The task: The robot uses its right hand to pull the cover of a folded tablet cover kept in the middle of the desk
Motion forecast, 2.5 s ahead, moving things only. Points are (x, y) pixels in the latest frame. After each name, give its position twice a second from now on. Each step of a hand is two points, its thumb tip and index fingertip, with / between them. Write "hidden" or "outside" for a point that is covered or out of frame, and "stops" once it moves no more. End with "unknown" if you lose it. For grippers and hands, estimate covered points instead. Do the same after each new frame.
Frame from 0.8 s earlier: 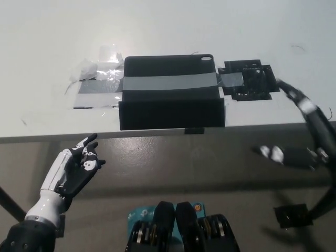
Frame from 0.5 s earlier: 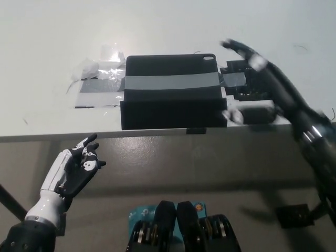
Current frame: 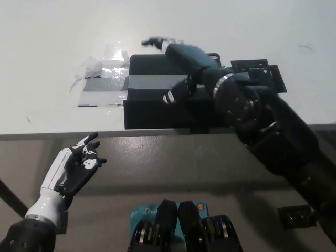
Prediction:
black tablet cover: (173, 92) (173, 92) (173, 92) (174, 96) (172, 111) (173, 113)
left robot hand: (106, 160)/(98, 133) (109, 159)/(101, 132) (109, 156)/(101, 129) (109, 154)/(102, 127) (110, 149)/(103, 122) (110, 151)/(103, 123)
right robot hand: (163, 100)/(142, 43) (180, 141)/(164, 95) (180, 144)/(166, 101) (177, 163)/(168, 118) (188, 198)/(189, 154) (235, 188)/(247, 140)

